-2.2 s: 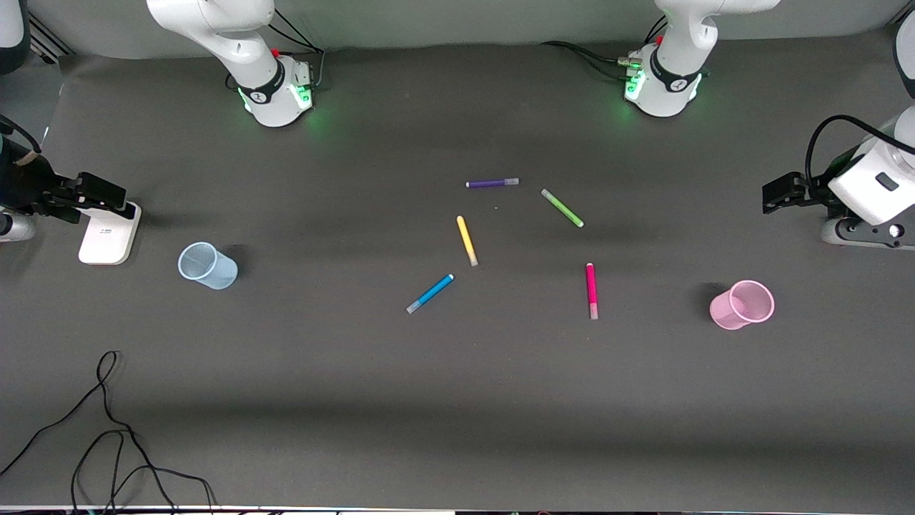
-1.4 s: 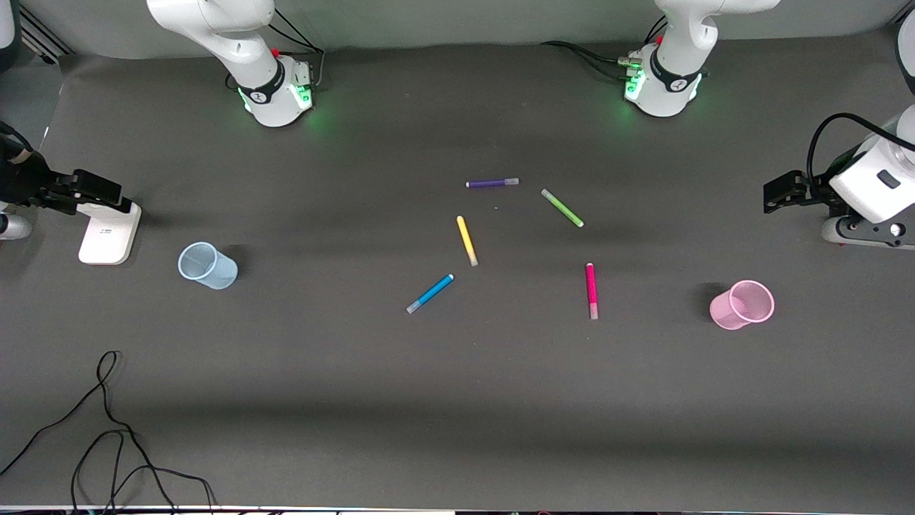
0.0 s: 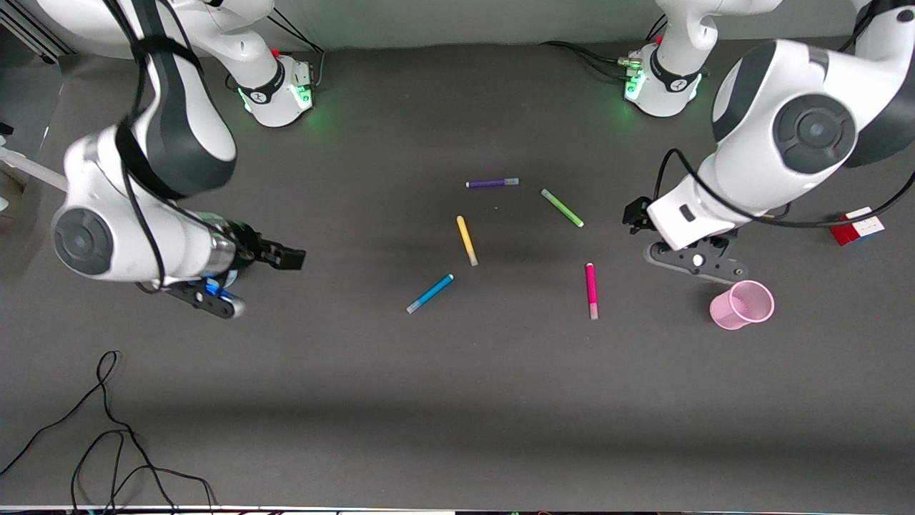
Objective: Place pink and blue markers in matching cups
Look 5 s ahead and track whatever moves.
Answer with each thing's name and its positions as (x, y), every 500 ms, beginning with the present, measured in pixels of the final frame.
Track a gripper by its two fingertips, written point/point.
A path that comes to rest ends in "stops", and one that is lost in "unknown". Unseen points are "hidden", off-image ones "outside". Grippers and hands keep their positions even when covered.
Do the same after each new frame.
blue marker: (430, 293) (430, 293) (430, 293) (430, 293) (430, 293) (432, 300) (418, 308) (361, 293) (265, 259) (171, 241) (140, 250)
pink marker: (592, 290) (592, 290) (592, 290) (592, 290) (592, 290) (592, 290) (598, 295) (632, 299) (703, 290) (784, 274) (776, 257)
robot's left gripper: (634, 230)/(686, 244) (608, 256)/(653, 268) (584, 274)/(625, 281) (575, 275)/(613, 281) (579, 273)/(609, 277) (584, 275)/(602, 277) (590, 278)/(597, 278) (619, 289)/(627, 289) (685, 282)/(694, 281) (780, 254)/(789, 254) (771, 233)/(779, 234)
robot's right gripper: (261, 239)/(302, 255) (321, 258)/(353, 285) (377, 280)/(399, 310) (402, 293)/(418, 325) (416, 297)/(429, 323) (420, 307)/(425, 318) (403, 320)/(406, 326) (344, 302)/(348, 309) (247, 276)/(253, 282) (149, 262)/(157, 266) (113, 271)/(121, 274)

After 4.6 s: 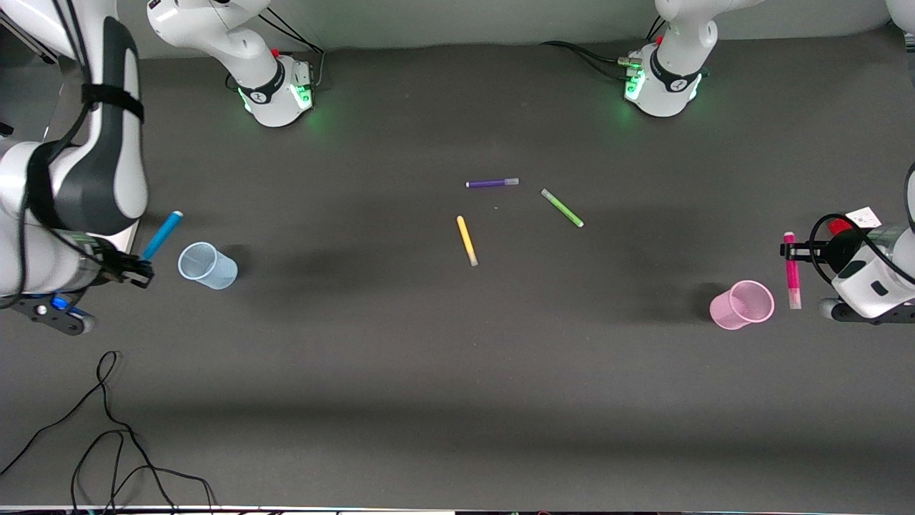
blue marker: (159, 240) (136, 252) (149, 272) (162, 293) (168, 288) (172, 279) (178, 272) (185, 267) (191, 266) (197, 266) (202, 267)
pink marker: (792, 270) (772, 253) (764, 264) (756, 276) (751, 286) (746, 296) stops
robot's left gripper: (783, 250)/(792, 250) (770, 234)/(778, 234) (760, 246)/(768, 246) (753, 261)/(761, 261) (744, 267)/(772, 268) (766, 279)/(813, 278) (798, 264)/(853, 264) (795, 240)/(854, 241) (769, 222)/(829, 226) stops
robot's right gripper: (137, 262)/(145, 266) (116, 273)/(123, 276) (123, 274)/(131, 277) (128, 310)/(135, 314) (137, 308)/(142, 313) (135, 292)/(140, 298) (138, 281)/(142, 287) (140, 279)/(145, 285) (143, 279)/(147, 286) (143, 278)/(150, 289) (134, 266)/(156, 302)

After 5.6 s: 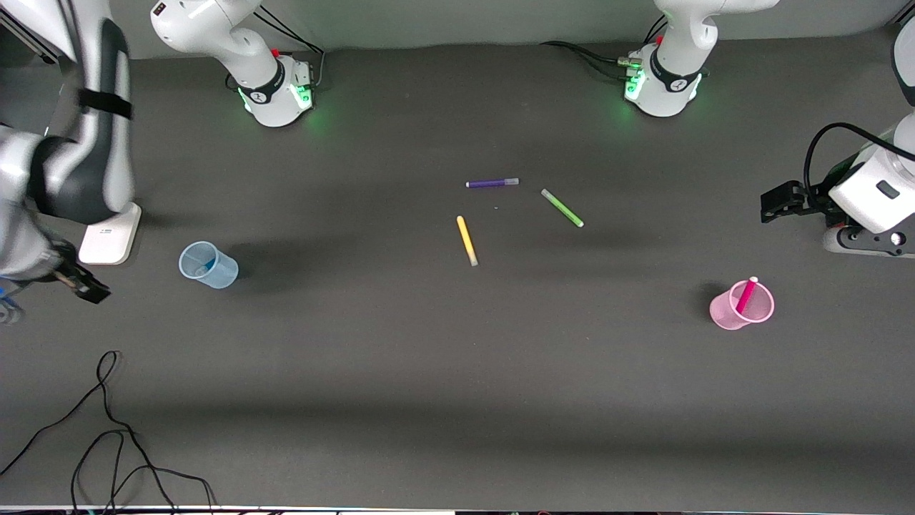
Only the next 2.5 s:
robot's right gripper: (65, 256)/(101, 290) (56, 247)/(98, 270) (62, 249)/(105, 269) (88, 247)/(134, 256) (83, 227)/(131, 228) (98, 217)/(146, 216)

